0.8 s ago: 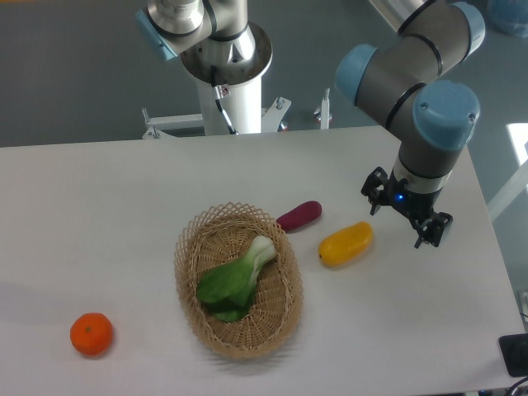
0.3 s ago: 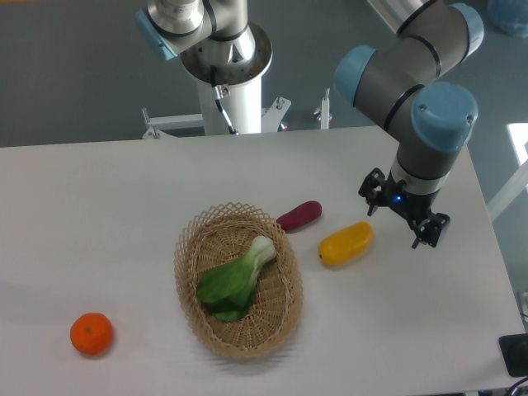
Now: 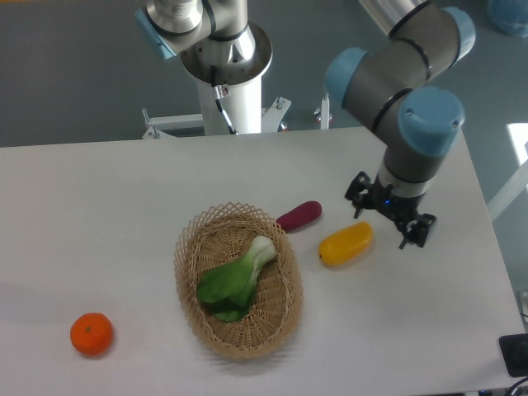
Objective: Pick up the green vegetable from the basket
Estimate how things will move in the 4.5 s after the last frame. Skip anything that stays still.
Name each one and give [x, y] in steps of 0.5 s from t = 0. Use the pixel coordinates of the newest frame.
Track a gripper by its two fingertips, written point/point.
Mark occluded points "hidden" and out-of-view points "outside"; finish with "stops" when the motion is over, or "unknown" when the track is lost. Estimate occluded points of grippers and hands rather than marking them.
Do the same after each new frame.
green bok choy: [235, 280] [235, 280] [235, 280] [235, 280] [235, 280] [235, 283] [246, 290] [285, 290] [334, 277] [361, 259]
gripper: [397, 239]/[357, 211] [337, 249]/[297, 224] [279, 252]/[245, 224] [263, 261]/[227, 239] [263, 265]/[227, 243] [252, 268]/[235, 258] [248, 267]/[245, 265] [291, 266]/[287, 265] [341, 255]/[335, 253] [370, 236]/[363, 232]

